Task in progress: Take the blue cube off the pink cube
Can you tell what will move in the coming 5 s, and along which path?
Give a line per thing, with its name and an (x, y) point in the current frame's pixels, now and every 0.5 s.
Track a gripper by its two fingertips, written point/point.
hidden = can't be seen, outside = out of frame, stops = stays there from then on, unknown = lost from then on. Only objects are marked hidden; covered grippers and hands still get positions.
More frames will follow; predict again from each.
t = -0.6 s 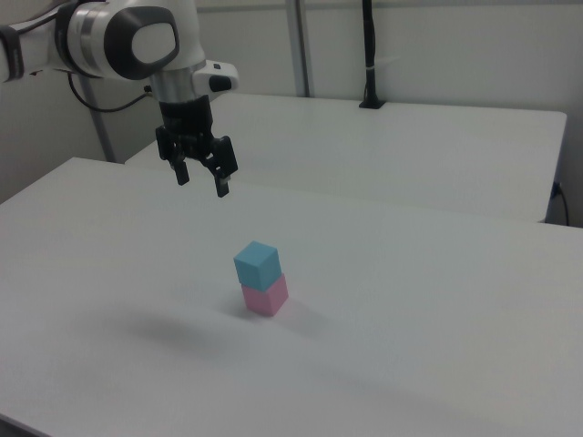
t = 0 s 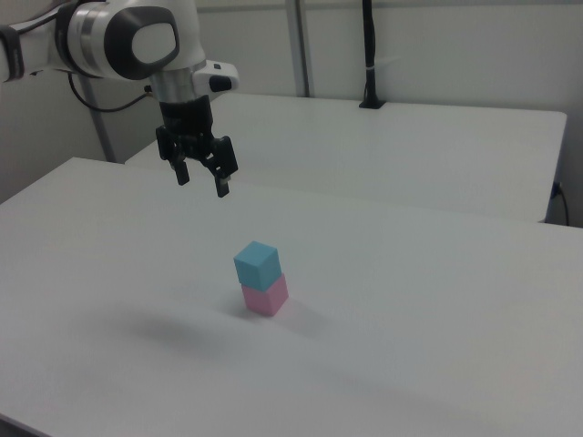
blue cube: (258, 266) (258, 266) (258, 266) (258, 266) (258, 266) (258, 266) (261, 261) (265, 252) (284, 248) (333, 252) (383, 257)
gripper: (218, 194)/(182, 183) (219, 194)/(183, 184) (221, 197)/(185, 186) (252, 207)/(218, 197) (268, 244)/(235, 237) (270, 260)/(236, 253) (268, 264)/(242, 259) (266, 261)/(245, 257) (279, 241)/(259, 237) (347, 243)/(325, 239) (389, 254)/(367, 251)

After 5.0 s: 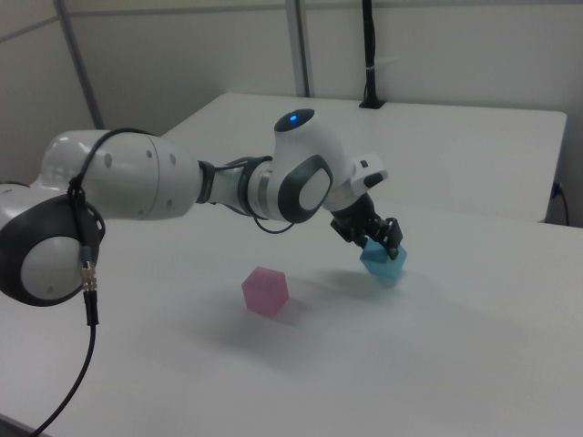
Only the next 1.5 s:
gripper: (390, 254)/(368, 251) (398, 258)/(366, 255) (399, 233)/(364, 230) (332, 196)/(298, 189)

